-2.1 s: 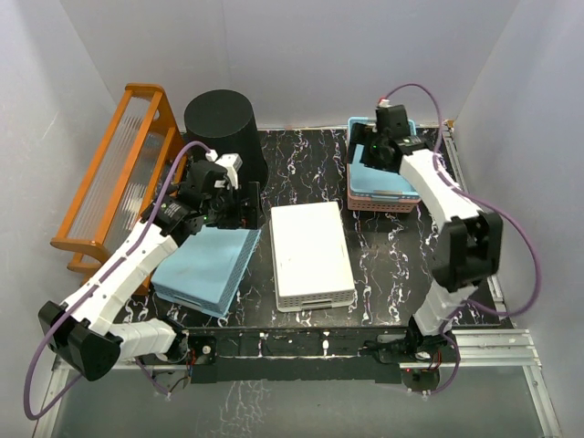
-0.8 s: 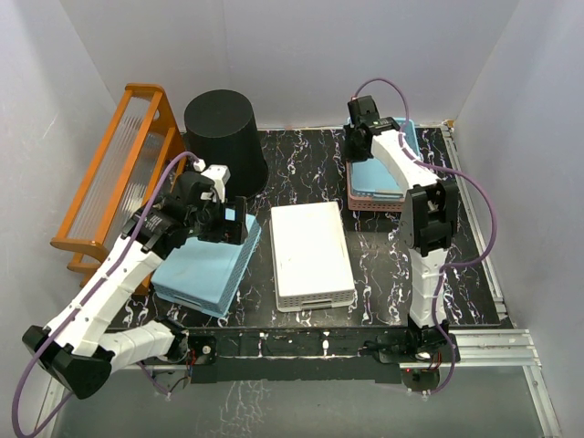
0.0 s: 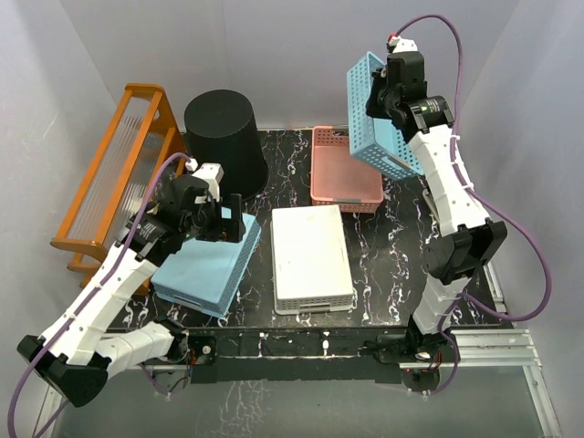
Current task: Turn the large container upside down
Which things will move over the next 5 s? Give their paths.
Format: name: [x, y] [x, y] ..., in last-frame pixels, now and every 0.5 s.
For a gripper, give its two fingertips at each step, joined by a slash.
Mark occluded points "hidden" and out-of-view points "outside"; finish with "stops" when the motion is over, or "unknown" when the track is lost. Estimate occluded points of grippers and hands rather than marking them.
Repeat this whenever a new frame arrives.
light blue perforated basket: [383, 119] [329, 127] [414, 141] [402, 187] [388, 234] [361, 203] [351, 198] [354, 214] [358, 225] [369, 223] [376, 224]
pink perforated basket: [346, 170] [346, 170] [346, 170] [346, 170] [346, 170] [322, 155] [311, 149] stops
white perforated basket: [312, 259] [312, 259] [312, 259] [312, 259] [312, 259] [303, 259] [298, 259] stops
robot's left gripper: [209, 225]/[244, 228] [207, 221]/[242, 223] [221, 220]/[254, 225] [248, 224]/[276, 234] [259, 224]/[284, 235] [257, 224]/[282, 235] [258, 221]/[283, 232] [259, 222]/[284, 233] [257, 224]/[283, 235] [256, 230]/[281, 241] [255, 228]/[281, 240]
robot's right gripper: [368, 104]/[370, 105] [334, 116]/[335, 116] [404, 128]/[406, 129] [408, 189]/[409, 190] [392, 214]/[393, 215] [352, 172]/[352, 173] [375, 198]/[376, 199] [370, 205]/[370, 207] [371, 213]/[371, 214] [389, 214]/[390, 216] [409, 221]/[426, 241]

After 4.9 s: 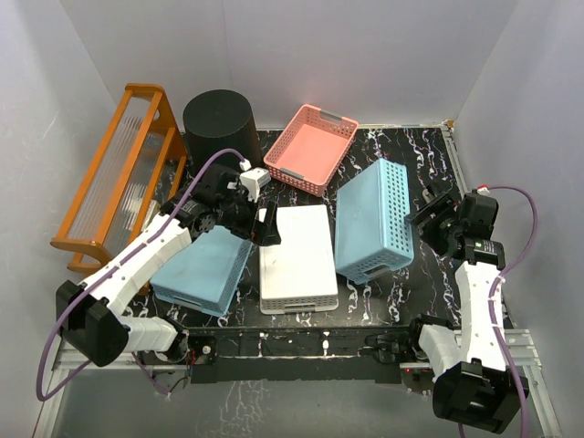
light blue perforated basket: [374, 222] [390, 238] [391, 238] [391, 241] [394, 257] stops
pink perforated basket: [311, 149] [311, 149] [311, 149] [311, 149] [311, 149] [311, 149] [313, 150] [327, 157] stops
robot's left gripper: [255, 230]/[280, 241] [255, 226]/[280, 238] [236, 214]/[265, 225] [230, 212]/[261, 222] [230, 214]/[262, 223] [219, 215]/[253, 218] [212, 225]/[246, 224] [216, 222]/[249, 220] [213, 232]/[245, 229] [220, 241]/[251, 243] [221, 242]/[252, 245]
robot's right gripper: [407, 218]/[422, 234] [422, 191]/[445, 212] [332, 173]/[362, 181] [339, 174]/[369, 180] [346, 197]/[376, 204] [339, 158]/[368, 168] [339, 161]/[352, 167] [355, 145]/[378, 149] [312, 137]/[343, 139] [293, 151]/[317, 157] [300, 155]/[302, 155]

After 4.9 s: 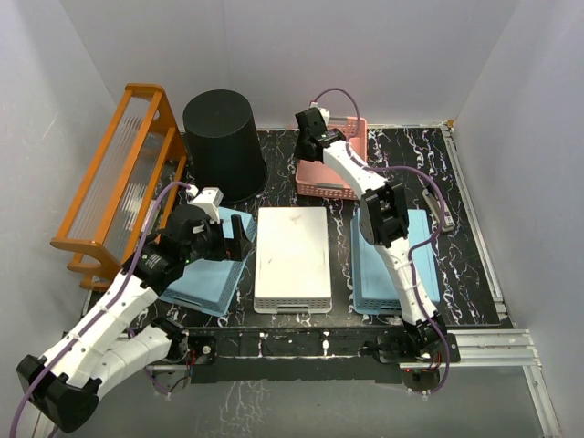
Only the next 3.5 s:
pink perforated basket: [331, 157] [298, 140] [287, 144] [297, 150] [319, 155] [330, 160] stops
robot's left gripper: [221, 242]/[252, 244] [220, 245]/[251, 247] [219, 244]/[251, 246] [224, 245]/[255, 247] [228, 247]/[258, 249] [229, 234]/[260, 235] [224, 213]/[258, 218] [211, 210]/[246, 216]
robot's right gripper: [299, 156]/[302, 157] [286, 129]/[288, 129] [280, 134]/[281, 135] [304, 139]/[304, 140] [348, 141]/[349, 156] [374, 132]/[393, 153] [420, 120]/[452, 139] [413, 141]/[448, 155]

